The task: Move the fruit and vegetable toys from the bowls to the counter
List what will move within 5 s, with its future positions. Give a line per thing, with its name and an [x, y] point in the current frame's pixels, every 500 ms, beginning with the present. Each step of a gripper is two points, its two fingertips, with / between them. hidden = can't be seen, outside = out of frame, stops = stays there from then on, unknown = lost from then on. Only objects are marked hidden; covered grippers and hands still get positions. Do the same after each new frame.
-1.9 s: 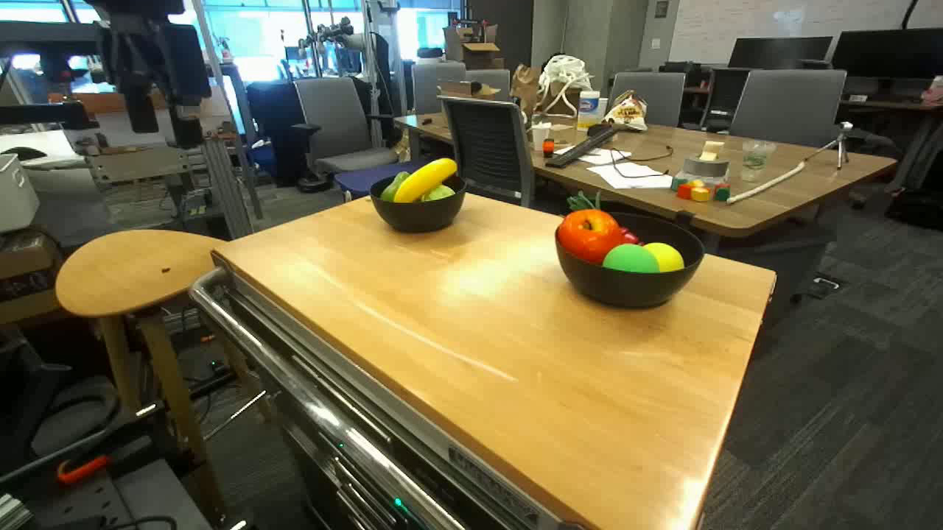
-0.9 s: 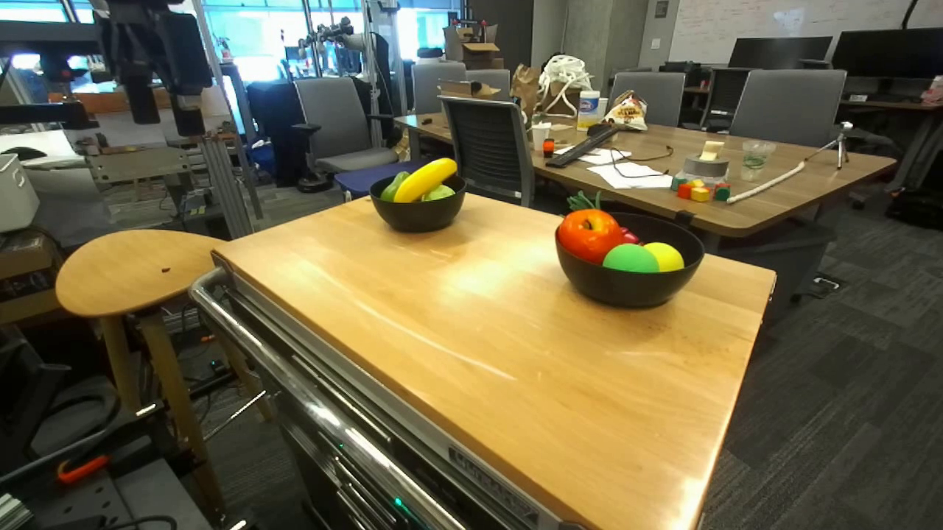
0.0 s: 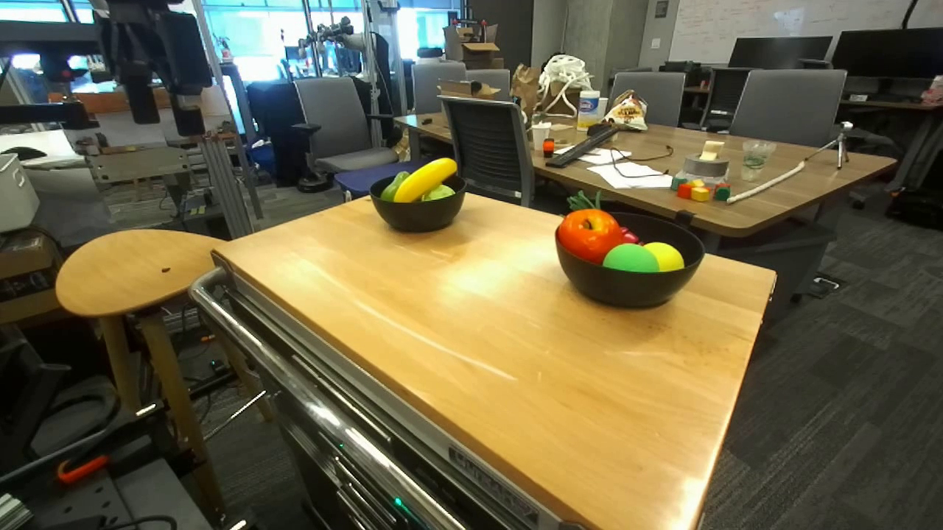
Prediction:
gripper: [194, 136]/[152, 126] [194, 136]/[152, 126] [194, 136]/[152, 126] [194, 136]/[152, 126] [194, 136]/[152, 126] [194, 135]/[152, 126] [194, 135]/[152, 126] [219, 124]/[178, 113] [321, 103]/[279, 101] [344, 92]/[300, 95] [420, 100]/[376, 99]

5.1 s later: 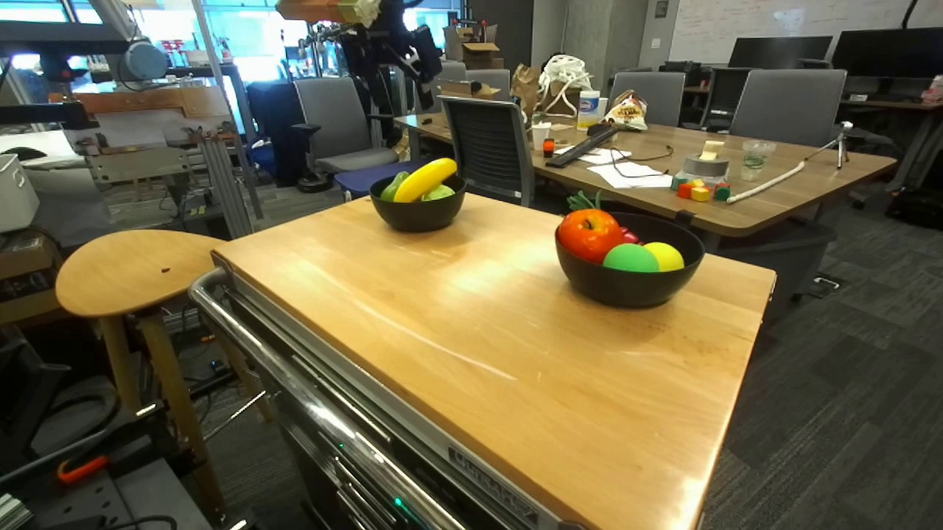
yellow toy banana: [424, 180] [424, 180] [425, 180] [424, 181] [372, 161] [321, 144] [287, 184] [258, 222] [286, 240] [308, 255] [308, 255]
gripper: [427, 109]/[383, 107] [434, 134]/[391, 130] [440, 173]/[398, 168] [437, 197]/[418, 196] [432, 193]/[415, 192] [334, 147]/[314, 142] [287, 171]/[263, 164] [281, 238]/[253, 233] [318, 261]/[292, 261] [363, 175]/[312, 176] [411, 143]/[361, 140]

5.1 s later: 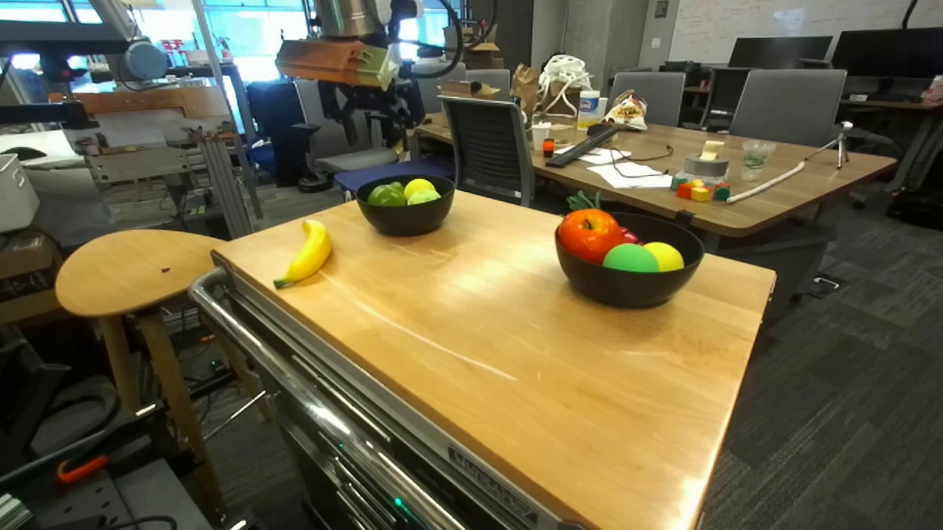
light green toy cabbage: [424, 205] [424, 205] [423, 208] [423, 209] [423, 210] [418, 209] [418, 202] [443, 183] [469, 164] [475, 170] [469, 194]
gripper: [407, 150]/[357, 146] [403, 193]/[357, 188] [410, 195]/[369, 188] [419, 190]/[386, 182] [435, 193]/[404, 185] [439, 214]/[405, 206] [428, 219]/[408, 216] [419, 155]/[404, 153] [472, 127]/[459, 127] [498, 202]/[486, 200] [491, 223]/[466, 218]

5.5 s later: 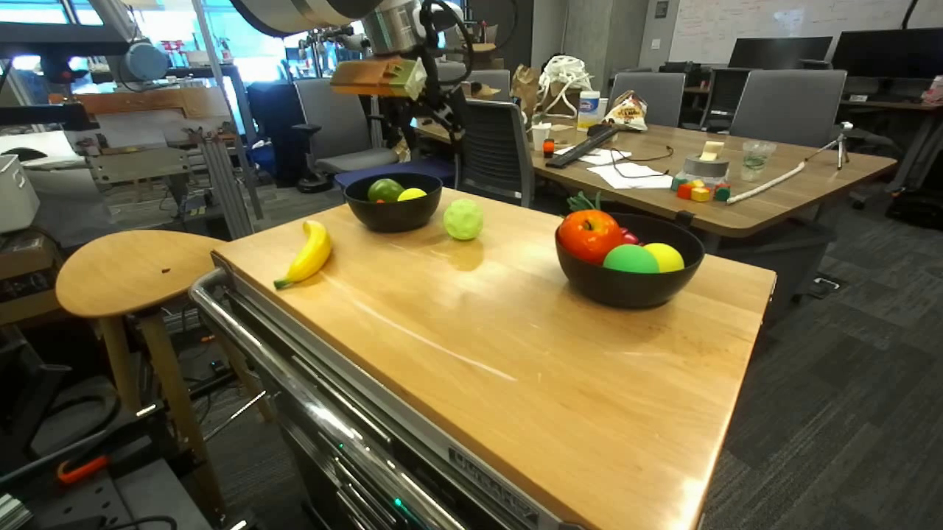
yellow toy lemon: [413, 203] [413, 203] [413, 203] [412, 203] [408, 196] [397, 175] [386, 154] [372, 152] [360, 195] [355, 231] [363, 242]
gripper: [457, 151]/[415, 149] [427, 153]/[396, 152] [423, 187]/[400, 185] [427, 198]/[394, 197] [428, 203]/[402, 206] [426, 194]/[407, 197] [401, 152]/[383, 152] [376, 140]/[355, 141] [366, 187]/[344, 189] [360, 231]/[339, 232] [374, 216]/[340, 218]

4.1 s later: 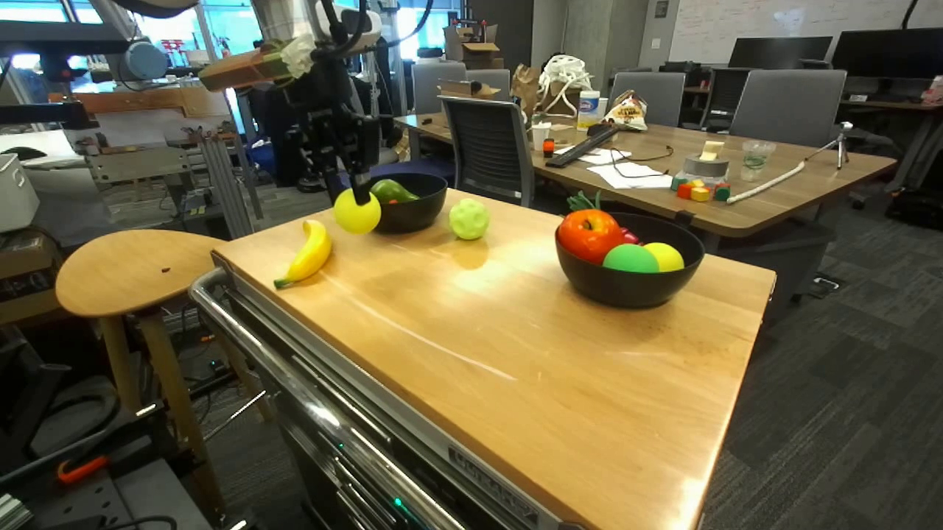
yellow toy lemon: [357, 211] [354, 238] [366, 242] [368, 246] [365, 251] [361, 255] [354, 255] stops
red toy strawberry: [392, 212] [392, 212] [392, 212] [392, 212] hidden hidden hidden hidden hidden hidden [409, 178]
gripper: [364, 203]/[343, 205] [361, 234]/[339, 235] [381, 193]/[341, 196] [400, 159]/[354, 160] [410, 208]/[374, 206] [416, 192]/[374, 190] [421, 161]/[374, 164] [412, 187]/[378, 191] [414, 209]/[385, 212] [415, 208]/[391, 210] [424, 124]/[399, 128]

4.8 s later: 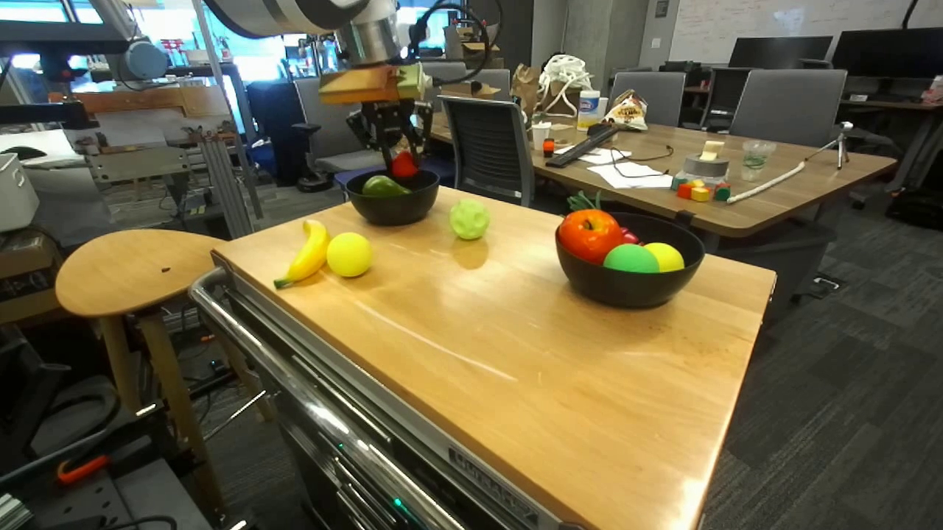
red toy strawberry: [404, 165] [417, 198] [430, 231] [425, 242] [418, 249] stops
gripper: [417, 166]/[393, 169] [458, 125]/[429, 130] [453, 230]/[424, 232] [430, 252]/[400, 253] [421, 183]/[369, 192] [411, 150]/[366, 149] [415, 168]/[373, 163] [414, 188]/[377, 177] [401, 197]/[369, 186] [412, 200]/[379, 188] [422, 193]/[387, 183]

